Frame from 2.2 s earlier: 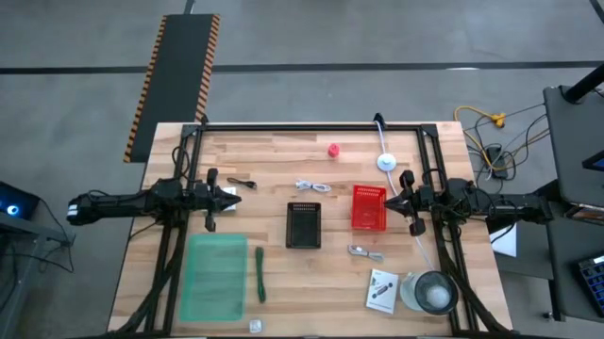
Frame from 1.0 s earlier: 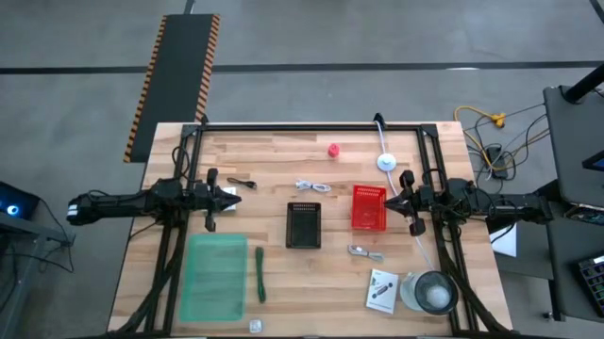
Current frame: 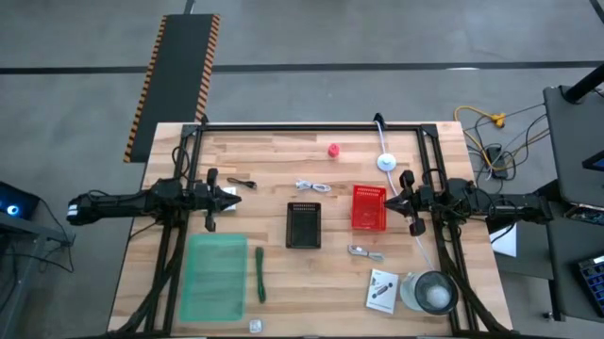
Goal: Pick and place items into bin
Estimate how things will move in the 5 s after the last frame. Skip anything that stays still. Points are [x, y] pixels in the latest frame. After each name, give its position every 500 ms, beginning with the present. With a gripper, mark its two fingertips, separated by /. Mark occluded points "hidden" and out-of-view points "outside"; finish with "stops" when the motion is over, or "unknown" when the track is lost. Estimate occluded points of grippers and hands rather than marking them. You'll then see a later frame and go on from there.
robot's left gripper: [242, 201]/[242, 201] [242, 201]/[242, 201] [242, 200]/[242, 200] [243, 199]/[243, 199] [245, 188]/[246, 193] [247, 177]/[250, 191] [252, 177]/[254, 191] stops
robot's right gripper: [382, 205]/[382, 204] [382, 205]/[382, 204] [383, 205]/[382, 204] [383, 204]/[382, 204] [382, 195]/[382, 184] [379, 192]/[380, 177] [365, 197]/[364, 182] [354, 214]/[352, 199] [358, 244]/[355, 229] [354, 250]/[354, 237] [366, 263]/[367, 250]

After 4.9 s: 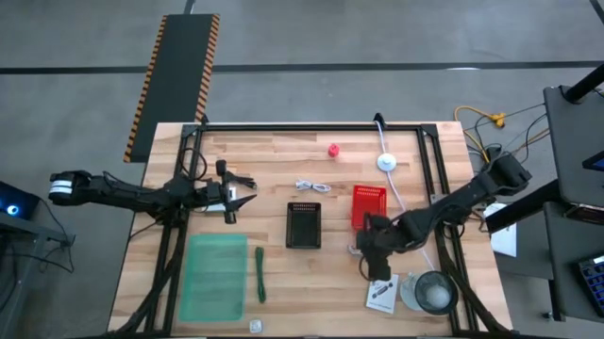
gray coiled cable: [365, 252] [365, 252] [365, 252] [365, 252] [365, 252] [348, 242] [322, 225] [295, 209] stops
robot's left gripper: [254, 180]/[257, 193] [254, 179]/[257, 193] [254, 180]/[257, 193] [254, 180]/[257, 193] [254, 180]/[257, 193] [254, 179]/[257, 193] [254, 180]/[257, 193] [255, 179]/[257, 193] [257, 190]/[257, 205] [270, 192]/[269, 207] [297, 196]/[296, 210]
robot's right gripper: [366, 261]/[367, 248] [371, 263]/[372, 249] [372, 263]/[372, 249] [372, 259]/[372, 252] [372, 256]/[372, 255] [365, 250]/[365, 250] [335, 243]/[335, 243] [301, 208]/[301, 208] [295, 211]/[295, 211] stops

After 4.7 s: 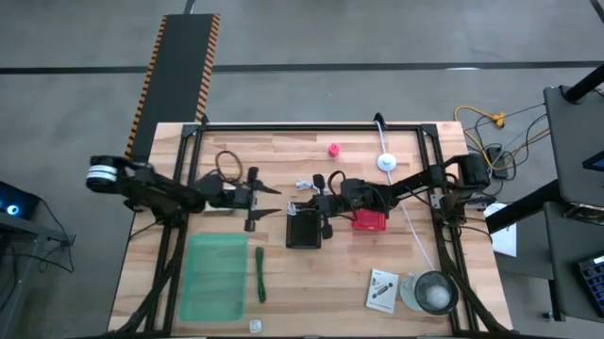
gray coiled cable: [292, 209] [294, 208] [295, 207] [295, 207] [295, 207] [289, 208] [274, 212] [257, 215] [243, 218] hidden [214, 250]
robot's left gripper: [283, 194]/[282, 208] [297, 198]/[295, 212] [295, 203]/[292, 217] [301, 203]/[298, 217] [304, 205]/[302, 214] [301, 210]/[301, 212] [283, 212]/[283, 214] [258, 228]/[257, 230] [238, 228]/[238, 229] [219, 244]/[219, 246] [218, 251]/[218, 253]
robot's right gripper: [294, 211]/[294, 210] [295, 209]/[295, 209] [295, 206]/[295, 206] [294, 205]/[294, 205] [294, 206]/[294, 205] [297, 216]/[296, 210] [304, 198]/[305, 187] stops

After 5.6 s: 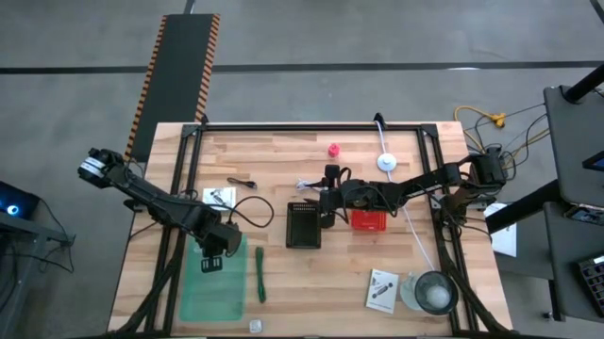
robot's left gripper: [218, 250]/[219, 254] [218, 250]/[218, 254] [219, 245]/[220, 256] [244, 203]/[243, 214] [247, 179]/[248, 190] [243, 175]/[243, 185] [248, 177]/[247, 186] [249, 179]/[248, 189] [250, 181]/[249, 190] stops

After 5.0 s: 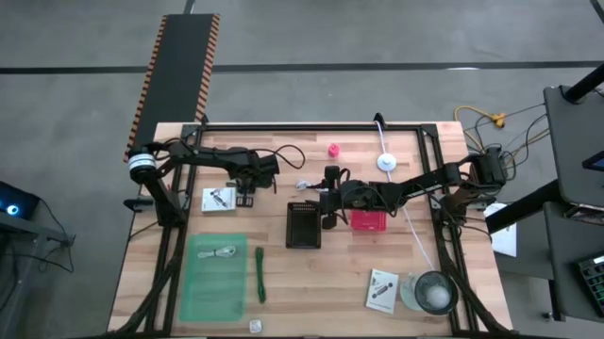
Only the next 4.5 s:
black coiled cable: [241, 186] [238, 184] [231, 191] [226, 207] [220, 225] [212, 244] [211, 258] [212, 260] hidden hidden
robot's left gripper: [249, 185]/[249, 186] [247, 180]/[247, 182] [241, 189]/[242, 190] [237, 204]/[237, 205] [231, 222]/[232, 223] [224, 240]/[224, 242] [223, 255]/[224, 257] stops

